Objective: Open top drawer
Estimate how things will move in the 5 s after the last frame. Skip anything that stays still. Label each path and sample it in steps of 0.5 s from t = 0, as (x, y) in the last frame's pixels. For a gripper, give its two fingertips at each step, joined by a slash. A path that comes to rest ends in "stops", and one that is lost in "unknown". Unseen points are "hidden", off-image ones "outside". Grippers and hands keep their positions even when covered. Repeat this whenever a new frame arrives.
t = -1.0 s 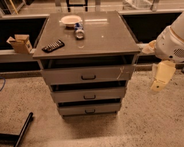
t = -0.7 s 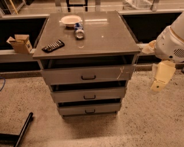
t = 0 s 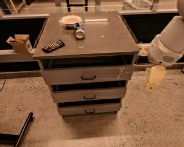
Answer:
gray drawer with scratched front: (88, 70) (88, 70) (88, 70) (88, 70) (88, 70) (88, 70) (88, 70) (88, 72) (88, 77) (89, 81) (89, 82)
robot gripper with yellow fingers: (139, 54)/(147, 92) (134, 58)/(144, 95) (134, 59)/(144, 96) (122, 61)/(131, 95) (114, 63)/(119, 93) (109, 63)/(112, 89) (108, 63)/(110, 87) (108, 68)/(110, 88) (108, 77)/(112, 91) (111, 78)/(118, 96) (111, 66)/(123, 98)

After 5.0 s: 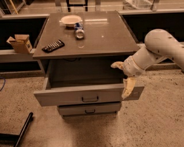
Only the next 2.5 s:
robot gripper with yellow fingers: (111, 66)/(123, 98) (105, 67)/(111, 86) (101, 73)/(104, 83) (97, 80)/(99, 84) (95, 82)/(97, 85) (95, 82)/(97, 88)

